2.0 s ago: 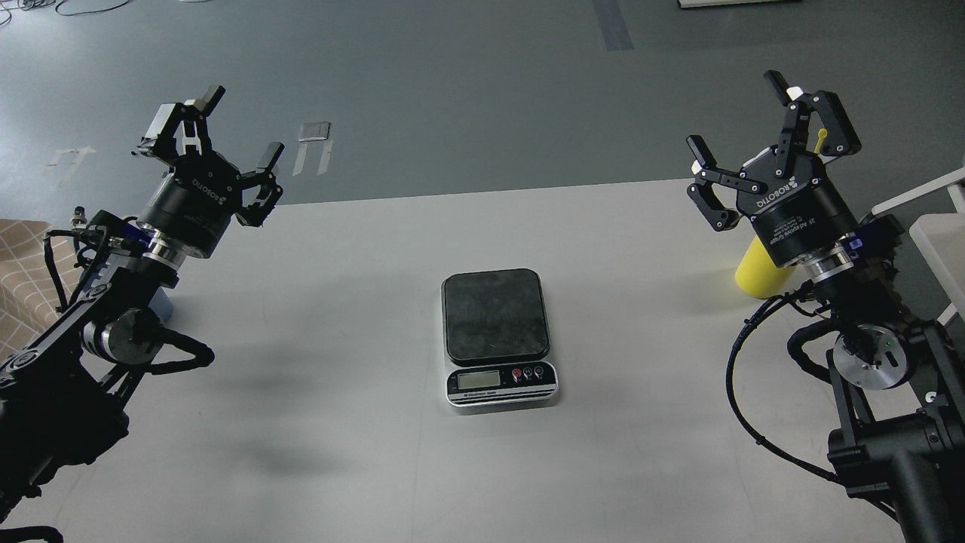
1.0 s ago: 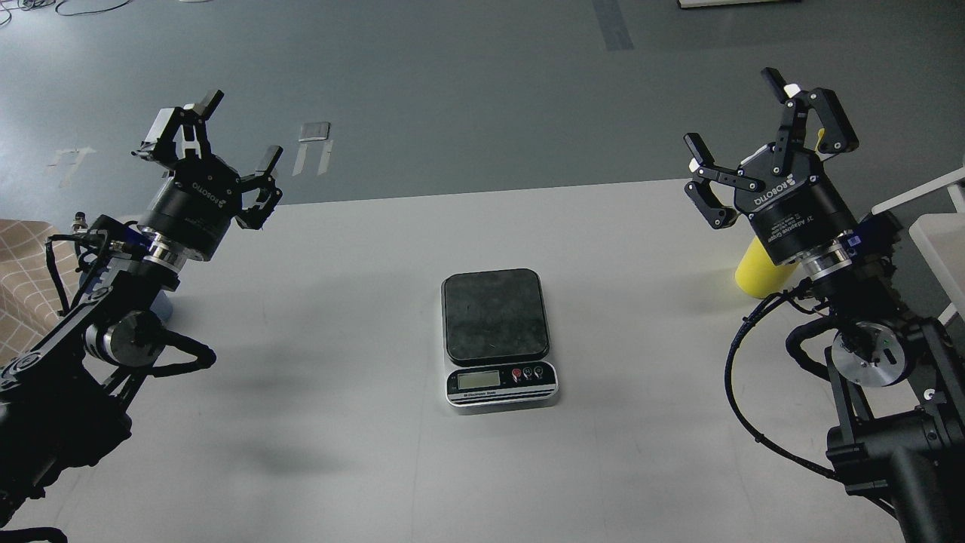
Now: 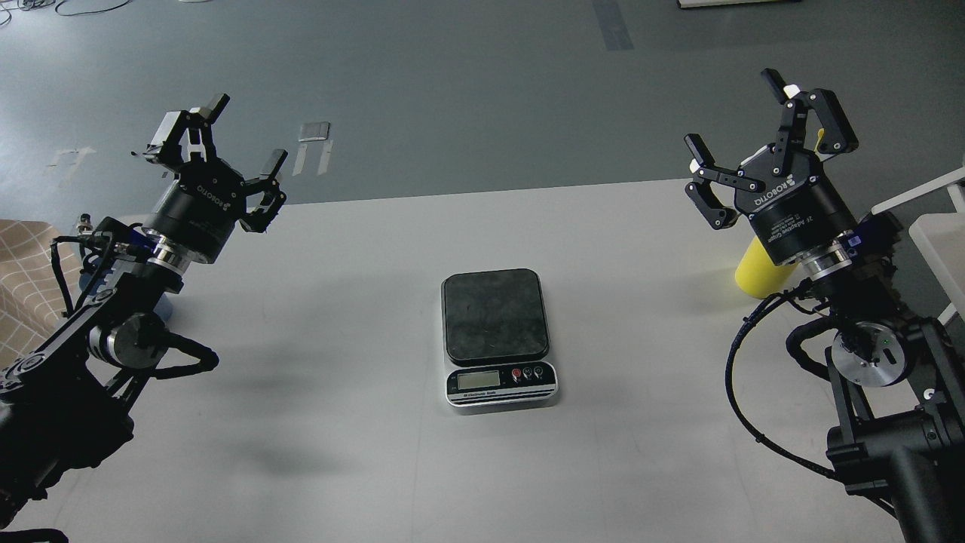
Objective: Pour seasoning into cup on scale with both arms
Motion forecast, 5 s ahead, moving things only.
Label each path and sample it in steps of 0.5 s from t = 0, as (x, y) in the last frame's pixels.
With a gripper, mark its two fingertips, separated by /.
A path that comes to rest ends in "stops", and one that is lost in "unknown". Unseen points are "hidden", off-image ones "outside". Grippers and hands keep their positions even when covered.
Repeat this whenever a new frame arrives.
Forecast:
robot's left gripper: (222, 99)/(278, 149) (222, 98)/(277, 149) (223, 100)/(278, 150) (226, 101)/(280, 151) (226, 101)/(281, 151) (214, 93)/(271, 143) (125, 94)/(161, 150) (94, 157)/(50, 177) (69, 240)/(2, 240) (113, 261)/(54, 264) (111, 271)/(53, 277)

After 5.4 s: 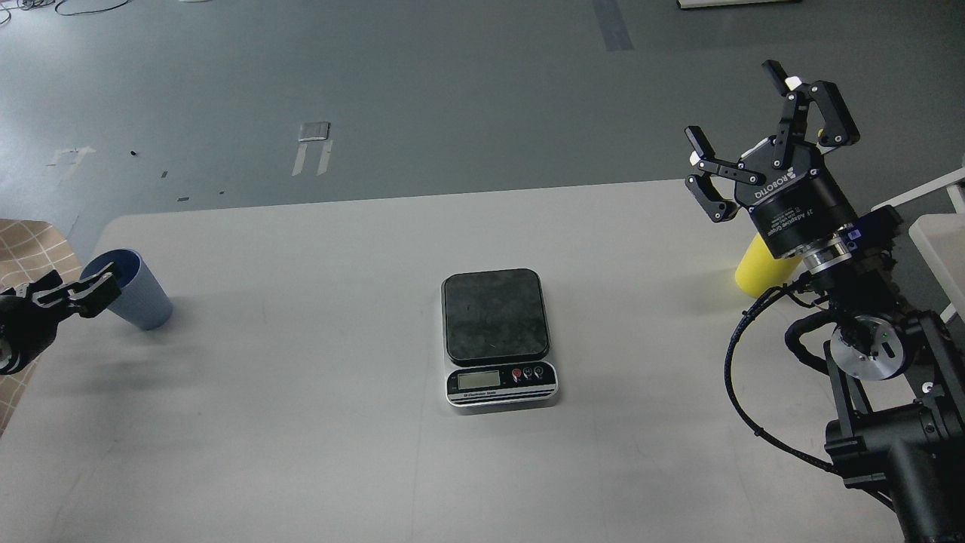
blue ribbed cup: (128, 290) (128, 290) (132, 288) (144, 265) (168, 209) (294, 173) (426, 199) (522, 241) (528, 284) (524, 284) (508, 294)
robot's left gripper: (114, 269)/(68, 275) (111, 271)/(77, 275) (99, 279)/(99, 279) (106, 283)/(106, 283) (119, 208)/(119, 208) (271, 152)/(271, 152) (412, 176)/(412, 176) (518, 216)/(518, 216) (523, 261)/(523, 261) (517, 256)/(517, 256) (501, 269)/(501, 269)

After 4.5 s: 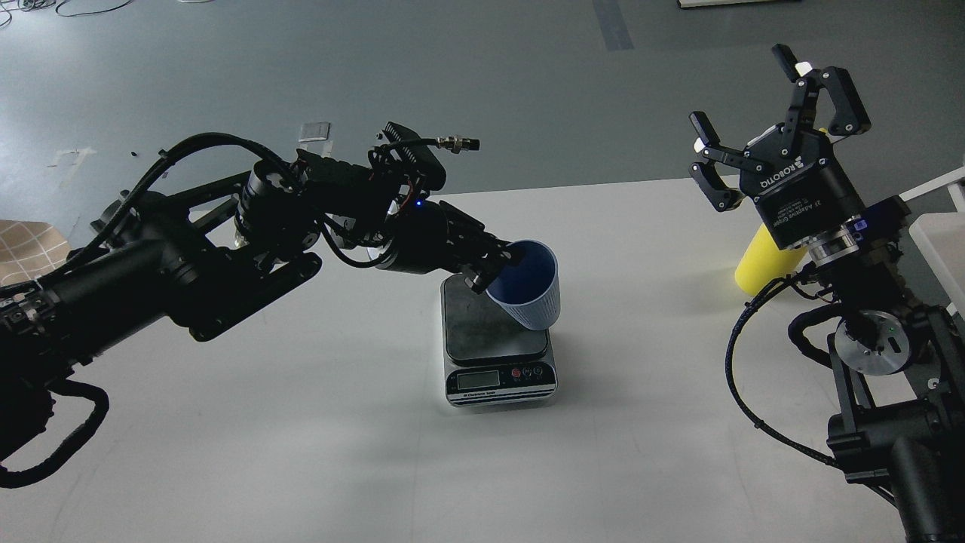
blue ribbed cup: (523, 284) (507, 296) (502, 294) (495, 295) (491, 300) (495, 299) stops
robot's left gripper: (516, 257)/(516, 257) (501, 268)/(501, 268) (497, 267)/(497, 267) (487, 276)/(487, 276) (476, 278)/(475, 277) (488, 282)/(469, 259) (507, 260)/(480, 233) (491, 63)/(469, 91) (233, 26)/(300, 84) (204, 56)/(280, 102) (199, 56)/(275, 102)

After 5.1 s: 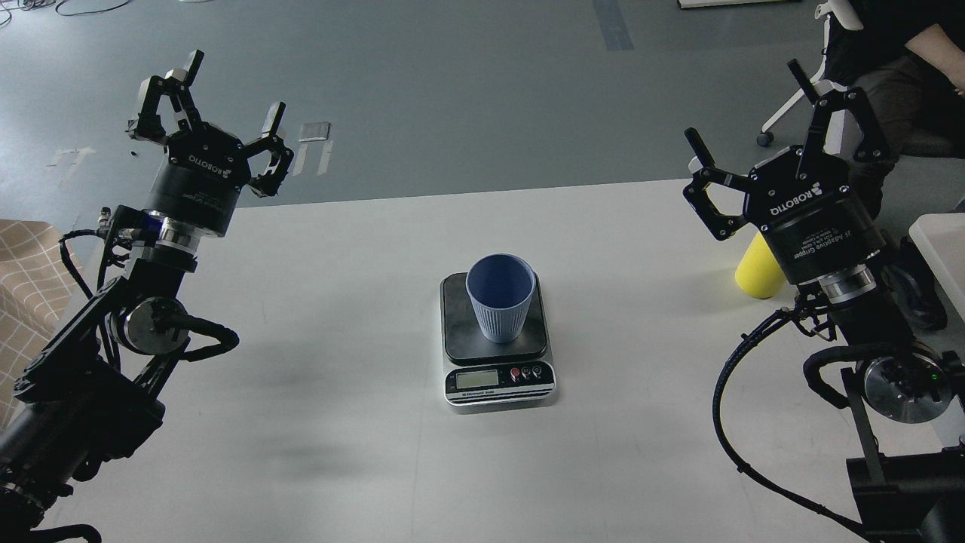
robot's right gripper: (800, 74)/(702, 132) (898, 192)/(794, 224) (944, 266)/(846, 276) (949, 292)/(861, 289) (947, 282)/(860, 279) (929, 252)/(847, 249) (874, 257)/(799, 259) (857, 253)/(785, 256) (837, 244)/(769, 247) (834, 233)/(767, 236) (815, 227)/(767, 230)

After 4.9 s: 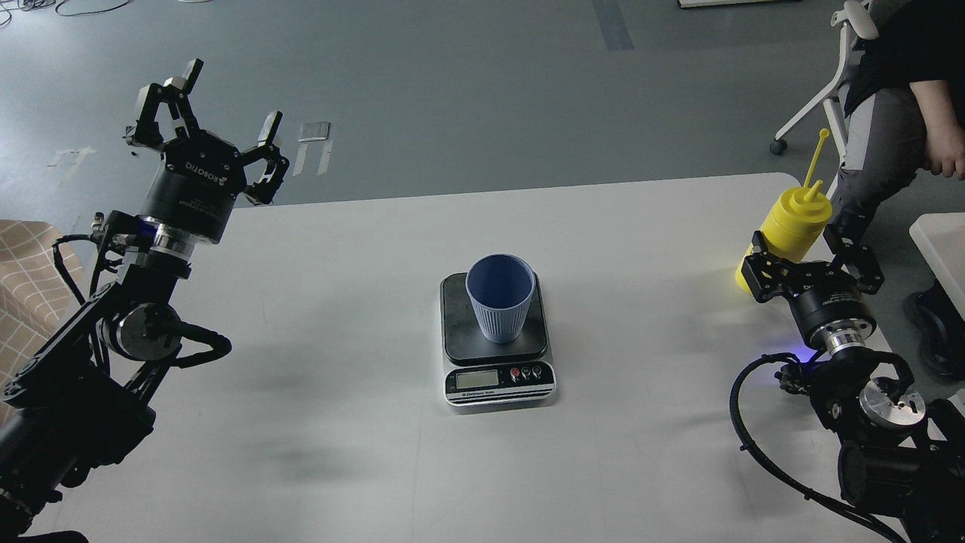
yellow squeeze bottle: (783, 240) (786, 237) (781, 189) (695, 140) (617, 110) (567, 119) (539, 151) (524, 157) (550, 132) (644, 119) (758, 172)
robot's right gripper: (823, 229)/(764, 232) (799, 224)/(775, 226) (791, 177)/(766, 185) (687, 120)/(677, 143) (568, 99)/(584, 111) (542, 133)/(568, 128) (514, 178)/(534, 169) (511, 178)/(511, 178) (531, 149)/(531, 149) (642, 114)/(642, 114) (751, 155)/(749, 156)

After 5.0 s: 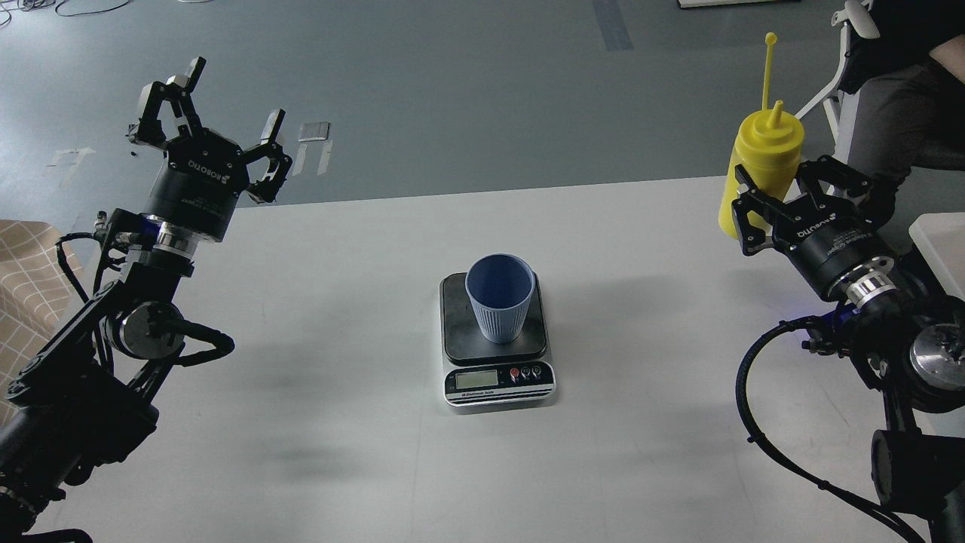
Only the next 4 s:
yellow squeeze bottle: (761, 173) (808, 228) (805, 265) (801, 271) (795, 274) (788, 277) stops
robot's left gripper: (200, 63)/(274, 109) (203, 64)/(277, 111) (204, 63)/(278, 109) (204, 59)/(278, 106) (202, 60)/(277, 107) (206, 61)/(280, 108) (209, 66)/(283, 112) (206, 58)/(281, 105) outside/(309, 37)
robot's right gripper: (756, 157)/(753, 158) (816, 212)/(805, 214) (819, 249)/(800, 251) (831, 258)/(781, 262) (840, 262)/(774, 269) (860, 281)/(788, 291) (903, 264)/(817, 280) outside/(855, 125) outside/(712, 15)

